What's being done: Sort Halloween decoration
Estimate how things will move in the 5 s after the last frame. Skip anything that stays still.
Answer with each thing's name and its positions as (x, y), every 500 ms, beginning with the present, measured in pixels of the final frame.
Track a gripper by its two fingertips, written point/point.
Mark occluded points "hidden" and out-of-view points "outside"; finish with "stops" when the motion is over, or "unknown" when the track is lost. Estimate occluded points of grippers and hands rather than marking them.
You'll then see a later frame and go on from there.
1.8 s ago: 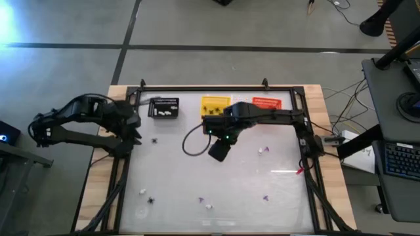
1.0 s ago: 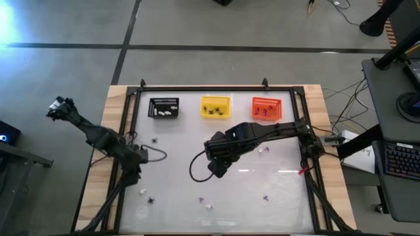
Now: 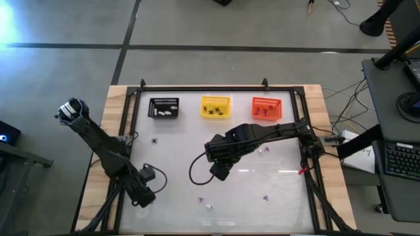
black toy spider: hidden hidden hidden hidden hidden hidden hidden (165, 179) (169, 162) (173, 144) (181, 131)
robot's left gripper: (145, 193)/(148, 196) (149, 199)/(152, 202) (150, 203)/(150, 204) (148, 210)/(148, 210) (151, 196)/(151, 196) (152, 197)/(152, 197) (158, 191)/(158, 191) (168, 177)/(168, 177) (171, 160)/(171, 160) (175, 141)/(175, 141) (181, 126)/(181, 126)

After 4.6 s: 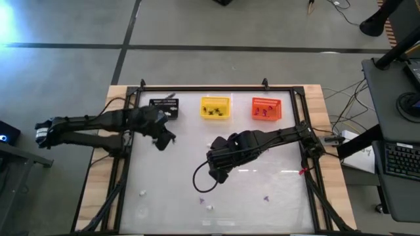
black toy spider: (174, 141) (183, 128) (192, 115) (198, 108) (201, 108) (205, 109) stops
robot's left gripper: (175, 137)/(175, 137) (183, 124)/(183, 124) (192, 113)/(192, 113) (201, 100)/(201, 100) (209, 98)/(209, 98) (209, 99)/(209, 100) (200, 102)/(201, 104) (188, 106)/(188, 108) (169, 116)/(169, 119) (158, 120)/(157, 123) (157, 120)/(156, 123)
robot's right gripper: (223, 162)/(226, 159) (222, 157)/(225, 154) (221, 150)/(224, 147) (221, 140)/(224, 137) (222, 131)/(226, 129) (223, 131)/(226, 128) (223, 130)/(226, 127) (228, 139)/(231, 137) (237, 145)/(240, 143) (221, 145)/(224, 143) (218, 140)/(221, 138)

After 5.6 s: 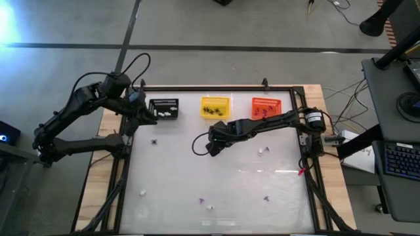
robot's left gripper: (157, 120)/(157, 123) (158, 120)/(158, 123) (159, 120)/(158, 123) (159, 120)/(158, 123) (158, 114)/(158, 117) (158, 117)/(158, 120) (167, 113)/(168, 116) (169, 105)/(170, 107) (172, 102)/(172, 104) (172, 100)/(172, 102) (171, 96)/(171, 97)
robot's right gripper: (217, 144)/(220, 142) (218, 147)/(220, 146) (219, 152)/(221, 150) (221, 153)/(222, 152) (216, 152)/(216, 152) (199, 141)/(199, 141) (189, 120)/(189, 120) (183, 107)/(183, 107) (181, 99)/(181, 99) (174, 97)/(174, 97) (172, 102)/(172, 102)

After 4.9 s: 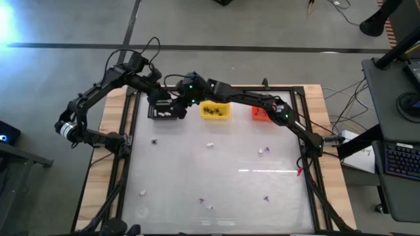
robot's left gripper: (171, 97)/(171, 98) (171, 97)/(171, 99) (170, 100)/(170, 101) (170, 98)/(170, 99) (171, 98)/(171, 99) (172, 97)/(173, 99) (173, 97)/(173, 98) (172, 99)/(172, 100) (171, 99)/(171, 99) (166, 98)/(166, 98) (160, 107)/(161, 107)
robot's right gripper: (172, 102)/(172, 102) (173, 99)/(173, 99) (174, 97)/(174, 96) (174, 98)/(174, 98) (174, 98)/(174, 98) (174, 98)/(174, 98) (174, 99)/(174, 99) (174, 99)/(174, 99) (174, 98)/(174, 98) (173, 97)/(175, 94) (201, 110)/(203, 106)

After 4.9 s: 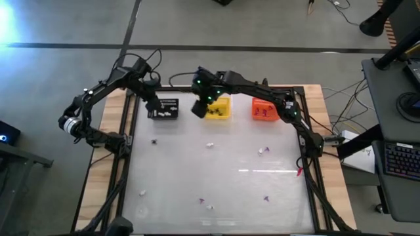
robot's left gripper: (161, 105)/(161, 105) (161, 110)/(162, 110) (161, 109)/(163, 111) (161, 109)/(163, 112) (160, 112)/(162, 115) (157, 121)/(157, 125) (154, 125)/(154, 130) (152, 126)/(152, 131) (149, 128)/(149, 133) stops
robot's right gripper: (195, 107)/(197, 103) (207, 111)/(209, 107) (207, 111)/(209, 107) (211, 113)/(214, 109) (219, 122)/(221, 118) (216, 139)/(219, 134) (217, 160)/(221, 156) (220, 171)/(225, 168) (224, 168)/(229, 165) (230, 180)/(236, 176) (256, 189)/(264, 188)

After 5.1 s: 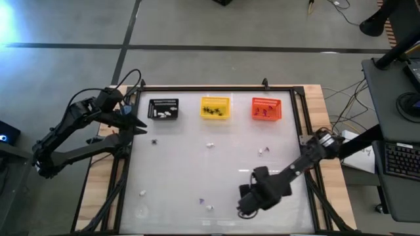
robot's left gripper: (147, 128)/(147, 132) (147, 128)/(147, 132) (147, 128)/(147, 132) (147, 128)/(147, 132) (147, 128)/(147, 132) (147, 128)/(147, 132) (147, 127)/(147, 132) (149, 125)/(149, 130) (149, 119)/(150, 124) (152, 117)/(153, 121) (154, 116)/(156, 120)
robot's right gripper: (260, 191)/(268, 189) (261, 193)/(270, 194) (260, 196)/(269, 196) (263, 199)/(271, 200) (264, 199)/(270, 200) (267, 201)/(267, 201) (269, 199)/(269, 199) (260, 183)/(260, 183) (261, 155)/(261, 155) (267, 123)/(267, 123) (269, 110)/(269, 110)

